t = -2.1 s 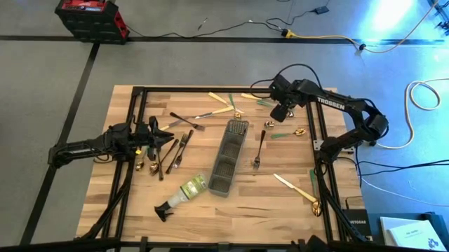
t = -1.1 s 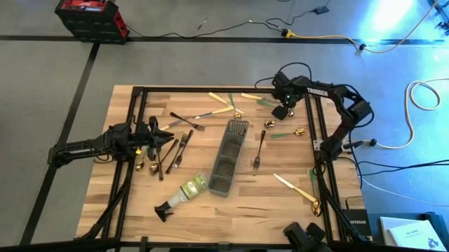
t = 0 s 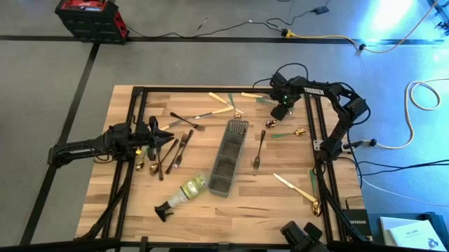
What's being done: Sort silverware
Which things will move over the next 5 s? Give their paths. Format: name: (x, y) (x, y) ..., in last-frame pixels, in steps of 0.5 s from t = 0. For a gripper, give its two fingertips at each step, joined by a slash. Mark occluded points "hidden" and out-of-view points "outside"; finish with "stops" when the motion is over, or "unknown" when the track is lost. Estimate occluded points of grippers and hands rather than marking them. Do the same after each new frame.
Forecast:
green-handled gold spoon: (274, 106) (277, 108) (276, 107) (281, 106) (283, 136) (272, 165) (264, 169) (259, 166) stops
robot's right gripper: (283, 111)/(286, 107) (287, 112)/(289, 110) (285, 111)/(286, 111) (289, 110)/(289, 110) (292, 150)/(292, 150) (274, 175)/(274, 175) (267, 183)/(267, 182) (263, 181)/(268, 177) (262, 176)/(265, 169) (272, 184)/(268, 175) (268, 187)/(265, 178)

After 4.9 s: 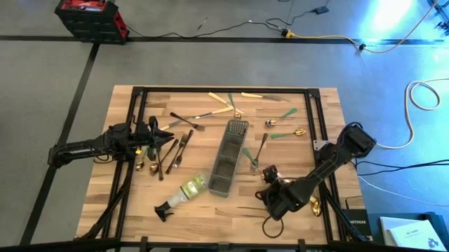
green-handled gold spoon: (256, 165) (256, 165) (256, 165) (265, 173) hidden (237, 115) (234, 118) (237, 118) (239, 120) (240, 126) (241, 126)
robot's right gripper: (268, 188)/(265, 179) (270, 182)/(267, 173) (268, 179)/(267, 176) (273, 184)/(273, 184) (285, 165)/(285, 165) (254, 122)/(254, 121) (246, 123)/(246, 123) (248, 121)/(248, 121) (250, 124)/(250, 124) (252, 131)/(252, 131) (252, 133)/(252, 133)

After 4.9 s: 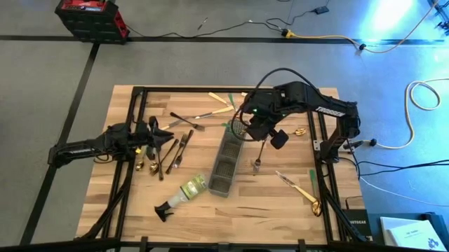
robot's left gripper: (174, 135)/(174, 137) (173, 126)/(173, 128) (204, 118)/(205, 127) (235, 119)/(235, 135) (243, 120)/(243, 133) (244, 122)/(244, 133) (244, 127)/(244, 128) (243, 126)/(243, 126) (243, 122)/(243, 122) (244, 120)/(244, 120) (245, 117)/(245, 117)
robot's right gripper: (252, 133)/(252, 133) (253, 133)/(253, 133) (253, 133)/(253, 133) (253, 132)/(253, 132) (253, 132)/(253, 132) (253, 130)/(253, 130) (253, 130)/(253, 130) (253, 129)/(253, 128) (254, 124)/(250, 116) (270, 131)/(267, 123) (271, 153)/(271, 152)

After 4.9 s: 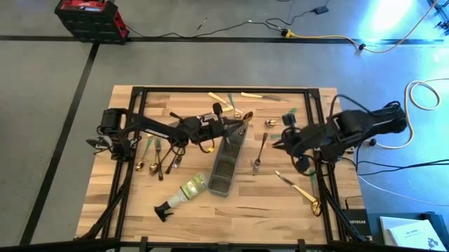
green-handled gold spoon: (241, 123) (241, 115) (241, 118) (242, 120) (241, 127) (240, 132) stops
robot's left gripper: (245, 121)/(245, 121) (245, 114)/(245, 114) (245, 116)/(245, 116) (246, 120)/(246, 120) (246, 118)/(246, 120) (245, 117)/(247, 121) (225, 125)/(226, 129) (218, 141)/(219, 145) stops
robot's right gripper: (272, 147)/(272, 146) (267, 161)/(266, 160) (258, 166)/(258, 166) (258, 167)/(258, 167) (258, 169)/(258, 169) (259, 169)/(259, 169) (263, 160)/(263, 160) (268, 158)/(268, 158) (264, 154)/(260, 151) (262, 151)/(258, 149) (262, 153)/(262, 153)

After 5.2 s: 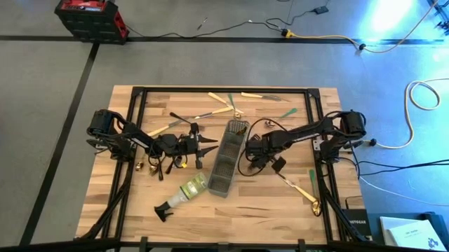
dark metal fork: (260, 153) (263, 170) (245, 176) (239, 150) (232, 143) (225, 135) (225, 136) (225, 137) stops
robot's left gripper: (218, 142)/(219, 146) (218, 142)/(219, 146) (216, 151)/(217, 155) (217, 149)/(218, 153) (219, 143)/(220, 147) (226, 145)/(227, 149) (228, 146)/(229, 151) (228, 142)/(229, 153) (231, 142)/(231, 157) stops
robot's right gripper: (263, 158)/(263, 158) (265, 173)/(265, 173) (244, 176)/(244, 176) (235, 148)/(235, 148) (223, 137)/(223, 137) (224, 133)/(224, 133) (226, 134)/(226, 134) (225, 137)/(225, 137) (225, 140)/(225, 140) stops

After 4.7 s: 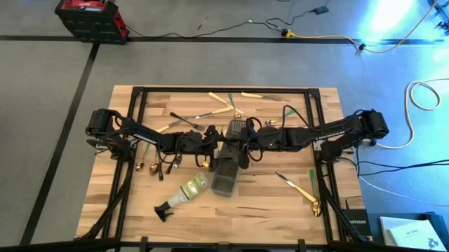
dark metal fork: (224, 139) (226, 140) (227, 138) (228, 133) (229, 129) (228, 133) stops
robot's left gripper: (231, 142)/(232, 158) (230, 142)/(232, 158) (230, 142)/(232, 158) (233, 138)/(235, 155) (239, 121)/(242, 138) (237, 107)/(242, 124) (237, 103)/(242, 120) (231, 107)/(238, 125) (205, 134)/(208, 152) (203, 137)/(205, 155) (203, 138)/(206, 156)
robot's right gripper: (225, 142)/(225, 142) (225, 144)/(225, 143) (224, 146)/(225, 140) (226, 147)/(227, 141) (239, 156)/(239, 149) (241, 160)/(241, 153) (241, 160)/(241, 153) (244, 154)/(245, 147) (257, 163)/(258, 157) (294, 185)/(296, 180) (304, 198)/(307, 193)

